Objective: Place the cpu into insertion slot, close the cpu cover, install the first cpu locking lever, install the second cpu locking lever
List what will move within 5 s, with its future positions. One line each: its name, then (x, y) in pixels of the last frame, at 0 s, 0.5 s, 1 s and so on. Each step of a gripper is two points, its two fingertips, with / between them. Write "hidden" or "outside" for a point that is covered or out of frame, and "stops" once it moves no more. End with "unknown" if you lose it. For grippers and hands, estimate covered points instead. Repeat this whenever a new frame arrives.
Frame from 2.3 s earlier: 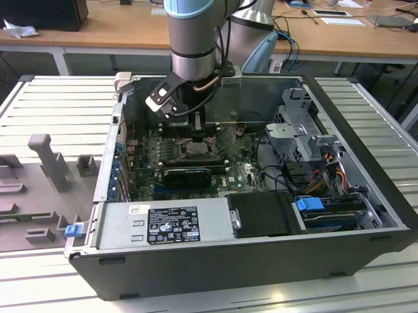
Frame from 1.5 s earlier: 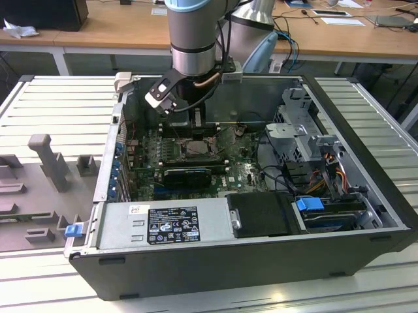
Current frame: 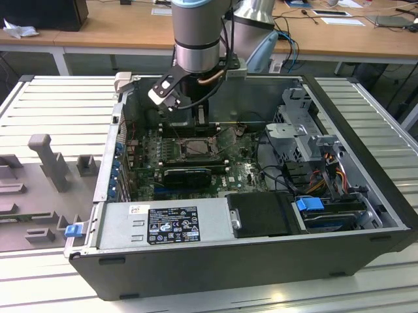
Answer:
gripper: (202, 136)/(202, 136) (209, 136)/(209, 135) (210, 132)/(210, 131) (218, 131)/(218, 131) (223, 130)/(223, 129) (228, 130)/(228, 130) (236, 131)/(236, 131) (240, 132)/(240, 131) (242, 135)/(242, 135) (240, 136)/(240, 135) (236, 136)/(236, 136)

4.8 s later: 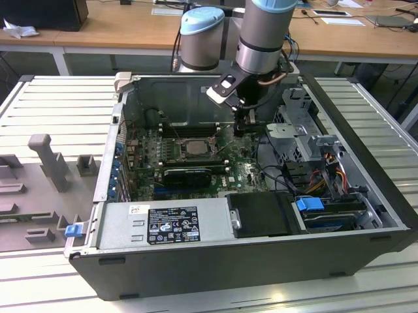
metal CPU socket cover: (223, 138) (221, 137) (216, 136) (206, 141) (199, 146) stops
gripper: (238, 136)/(238, 135) (232, 136)/(232, 136) (228, 136)/(228, 136) (219, 136)/(219, 136) (212, 137)/(212, 137) (207, 141)/(207, 140) (200, 141)/(200, 141) (198, 141)/(198, 141) (197, 141)/(197, 140) (198, 138)/(198, 138) (198, 137)/(198, 136)

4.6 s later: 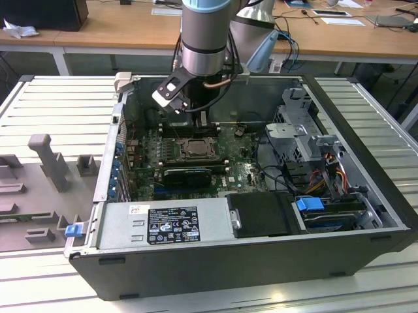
gripper: (198, 138)/(198, 138) (198, 136)/(198, 136) (198, 135)/(198, 135) (198, 134)/(198, 134) (198, 134)/(198, 134) (198, 132)/(198, 132) (198, 131)/(198, 131) stops

